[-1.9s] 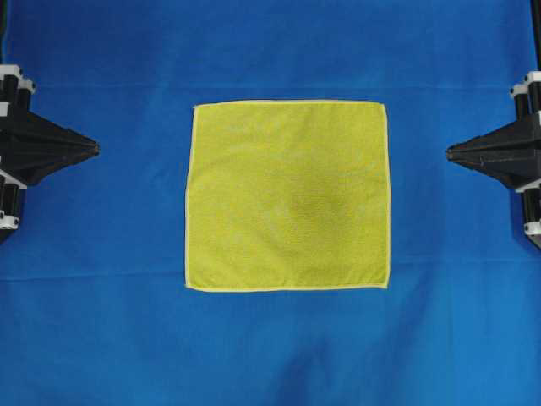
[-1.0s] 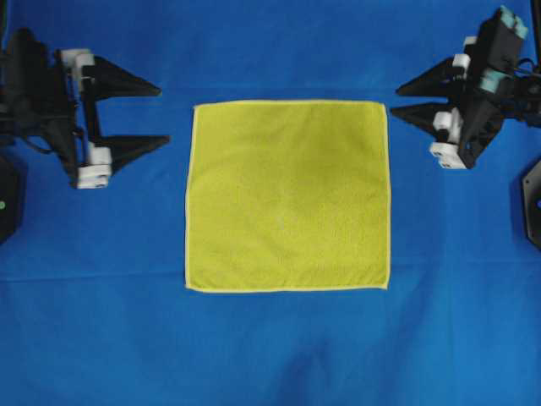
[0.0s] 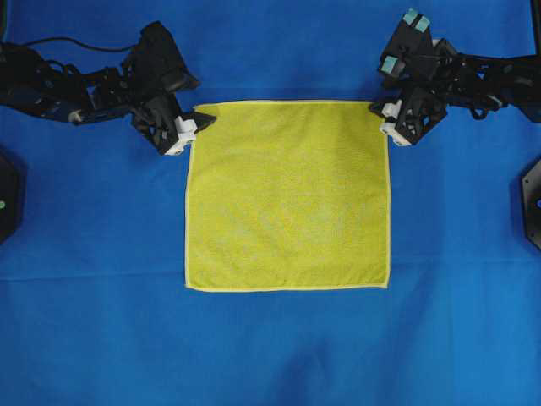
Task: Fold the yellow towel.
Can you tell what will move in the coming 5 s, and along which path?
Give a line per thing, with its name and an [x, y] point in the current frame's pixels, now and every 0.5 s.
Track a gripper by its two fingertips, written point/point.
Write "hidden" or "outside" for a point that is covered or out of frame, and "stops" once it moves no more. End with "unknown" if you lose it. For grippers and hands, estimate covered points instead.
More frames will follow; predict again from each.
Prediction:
yellow towel: [288, 196] [288, 194] [289, 187] [289, 197] [288, 218] [288, 229] stops
robot's left gripper: [200, 79]/[219, 122] [206, 103]/[208, 109] [204, 91]/[206, 97] [205, 113]/[206, 119] [206, 201]/[206, 207] [197, 258]/[197, 265] [202, 260]/[200, 273] [198, 258]/[192, 302] [209, 178]/[211, 218] [201, 170]/[206, 206] [198, 176]/[201, 199]
robot's right gripper: [368, 117]/[388, 80] [374, 110]/[381, 97] [383, 96]/[390, 83] [383, 115]/[389, 101] [378, 189]/[382, 174] [383, 241]/[386, 226] [380, 254]/[386, 220] [386, 276]/[391, 227] [377, 205]/[392, 160] [375, 204]/[391, 162] [377, 198]/[388, 169]

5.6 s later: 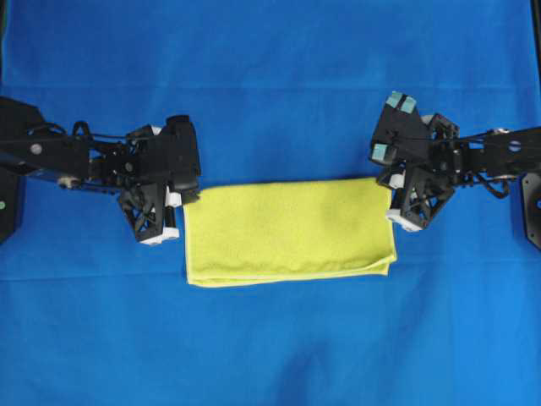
yellow towel: [289, 231] [294, 186] [304, 182] [306, 160] [323, 155] [352, 164] [376, 173] [331, 179] [319, 180] [309, 182] [301, 187]
robot's left gripper: [198, 193]/[199, 199] [196, 188]/[196, 196] [207, 207]/[206, 215] [269, 263]/[266, 272] [309, 274]/[307, 283] [379, 284]/[378, 293] [377, 288]/[376, 296] [299, 276]/[297, 284] [296, 278]/[294, 286] [296, 257]/[285, 314] [248, 232]/[233, 293]
robot's right gripper: [379, 189]/[384, 176] [390, 163]/[396, 148] [387, 131]/[395, 116] [348, 47]/[357, 33] [309, 32]/[318, 17] [370, 48]/[380, 34] [379, 67]/[388, 54] [305, 69]/[313, 56] [292, 72]/[299, 58] [282, 91]/[301, 47] [315, 83]/[336, 33]

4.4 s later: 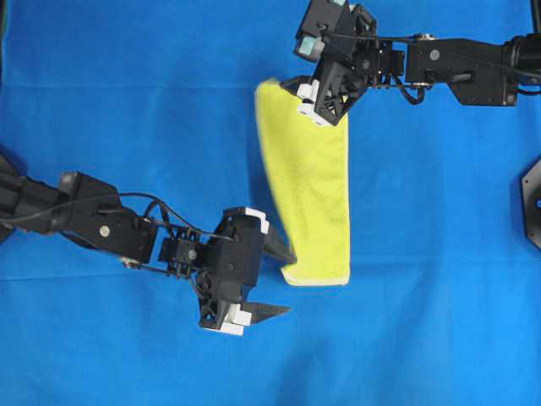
yellow towel: [310, 181] [301, 187] [301, 187] [301, 187] [301, 187] [301, 186] [300, 185] [300, 184] [305, 165] [304, 166] [304, 199]
robot's left gripper: [298, 260]/[287, 316] [256, 238]/[242, 298] [202, 162]/[195, 226] [190, 153]/[184, 214] [216, 101]/[223, 157] [248, 72]/[264, 115] [256, 83]/[265, 104] [266, 97]/[268, 103] [264, 71]/[266, 77] [263, 71]/[265, 77] [262, 159]/[262, 166]
robot's right gripper: [281, 91]/[300, 45] [307, 82]/[328, 33] [379, 109]/[394, 54] [393, 127]/[403, 73] [372, 105]/[393, 59] [338, 101]/[362, 63] [335, 110]/[356, 78] [338, 105]/[346, 92] [343, 79]/[352, 65] [342, 86]/[351, 72] [346, 165]/[353, 149]

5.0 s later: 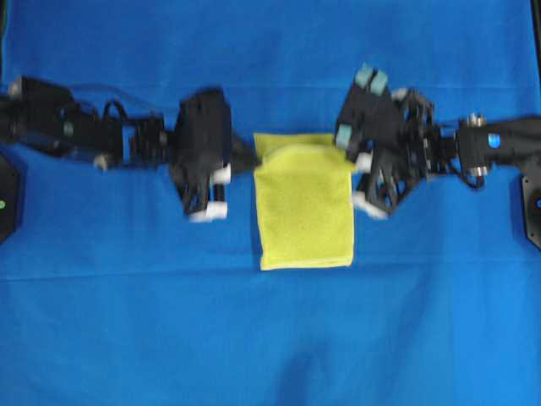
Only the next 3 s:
yellow towel: [304, 200] [303, 217] stops
robot's left gripper: [262, 163]/[262, 170] [258, 243]/[257, 250] [260, 248]/[258, 256] [262, 241]/[254, 281] [236, 266]/[222, 310] [173, 212]/[159, 262] [88, 147]/[81, 197]
robot's right gripper: [346, 168]/[353, 152] [350, 230]/[355, 213] [344, 237]/[349, 220] [350, 279]/[358, 229] [364, 287]/[367, 230] [400, 225]/[403, 161] [464, 173]/[473, 111]

